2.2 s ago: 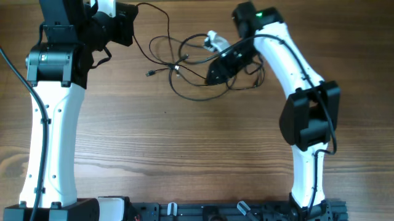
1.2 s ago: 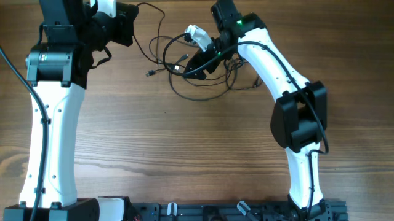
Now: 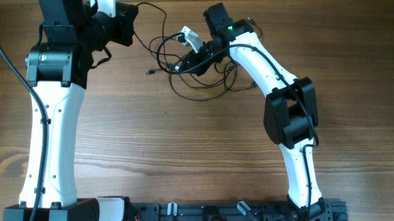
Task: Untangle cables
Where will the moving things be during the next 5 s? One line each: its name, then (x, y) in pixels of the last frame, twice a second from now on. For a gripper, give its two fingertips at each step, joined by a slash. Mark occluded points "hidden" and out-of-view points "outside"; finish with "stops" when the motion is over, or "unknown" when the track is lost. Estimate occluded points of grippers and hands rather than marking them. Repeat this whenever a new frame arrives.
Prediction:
long thin black cable: (188, 50) (189, 47) (213, 41) (219, 38) (223, 37) (227, 41) (239, 40) (273, 55) (296, 69) (333, 75) (339, 81)
robot's left gripper: (137, 9)/(137, 9) (134, 9)/(140, 10) (129, 7)/(146, 12) (141, 15)/(158, 19) (156, 18)/(171, 23) (172, 23)/(187, 29) (186, 33)/(201, 39) stops
robot's right gripper: (180, 70)/(180, 70) (193, 58)/(193, 58) (199, 49)/(199, 49) (206, 41)/(206, 41) (220, 12)/(220, 12) outside outside outside (344, 7)/(344, 7) outside outside

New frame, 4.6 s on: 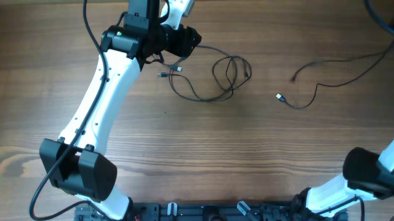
long thin black cable: (337, 76) (339, 81) (348, 78) (366, 68) (373, 62) (371, 60) (365, 67) (362, 68) stops
robot's left gripper: (186, 33)/(201, 39) (186, 33)/(201, 39) (187, 33)/(201, 39) (187, 31)/(201, 38) (187, 33)/(202, 40) (187, 36)/(201, 43) (189, 38)/(203, 44) (189, 39)/(203, 45) (189, 39)/(203, 45) (177, 33)/(191, 39) (150, 25)/(164, 28)
robot's right gripper: outside outside outside outside outside (383, 34)/(383, 34) (364, 38)/(384, 51) (363, 31)/(386, 46) (376, 1)/outside outside (298, 3)/(327, 6)

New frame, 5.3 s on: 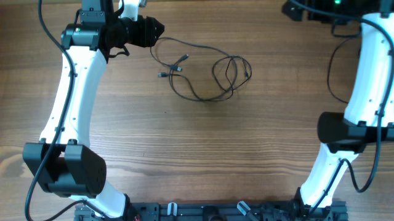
robot's left gripper: (150, 25)/(164, 28) (148, 22)/(163, 26) (141, 17)/(157, 22) (141, 17)/(157, 21) (140, 17)/(157, 21) (135, 15)/(151, 19) stops
robot's right gripper: (279, 10)/(310, 12) (245, 31)/(277, 29) (244, 54)/(275, 51) (261, 66)/(297, 62) (266, 95)/(301, 91) (261, 80)/(296, 76) (245, 69)/(275, 65) (228, 84)/(252, 81) (212, 91)/(234, 87) (214, 92)/(230, 89) (216, 90)/(229, 87)

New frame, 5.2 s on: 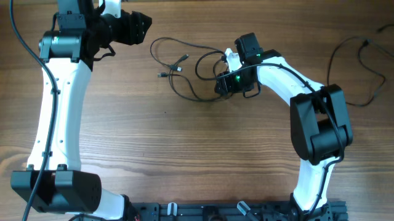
thin black USB cable: (214, 79) (214, 79) (214, 79) (210, 74) (206, 62) (211, 51) (217, 41) (223, 30) (227, 31) (242, 44) (250, 58)
robot's left gripper: (132, 16)/(151, 21) (132, 16)/(151, 21) (132, 16)/(151, 21) (132, 16)/(151, 21) (130, 16)/(153, 21) (130, 16)/(153, 21) (130, 16)/(152, 22) (130, 16)/(152, 22) (130, 17)/(152, 22) (131, 18)/(153, 23) (136, 19)/(158, 25)
robot's right gripper: (217, 90)/(230, 88) (224, 89)/(230, 88) (227, 88)/(228, 88) (219, 75)/(220, 75) (215, 54)/(216, 54) (220, 28)/(220, 28) (221, 0)/(221, 0) outside outside outside (264, 15)/(265, 15)

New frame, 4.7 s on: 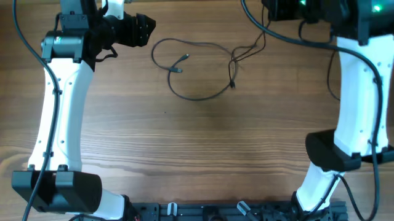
thin black USB cable: (249, 50) (251, 64) (237, 83) (234, 92) stops
robot's right gripper: (263, 2)/(264, 2) (252, 25)/(253, 25) (220, 54)/(221, 54) (210, 59)/(227, 52) (222, 62)/(242, 57) (237, 67)/(252, 65) (240, 85)/(253, 84) (255, 83)/(269, 84) (259, 77)/(275, 78) (259, 84)/(275, 86) (259, 86)/(271, 87)

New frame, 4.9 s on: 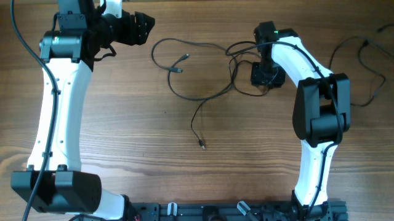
thin black USB cable: (233, 93) (227, 92) (218, 89) (211, 80) (215, 64) (225, 45) (247, 36) (294, 28) (332, 62) (369, 95) (377, 101)
robot's right gripper: (259, 86)/(272, 87) (261, 86)/(264, 87) (239, 74)/(239, 74) (228, 57)/(229, 57) (233, 32)/(233, 32) outside outside outside outside outside outside

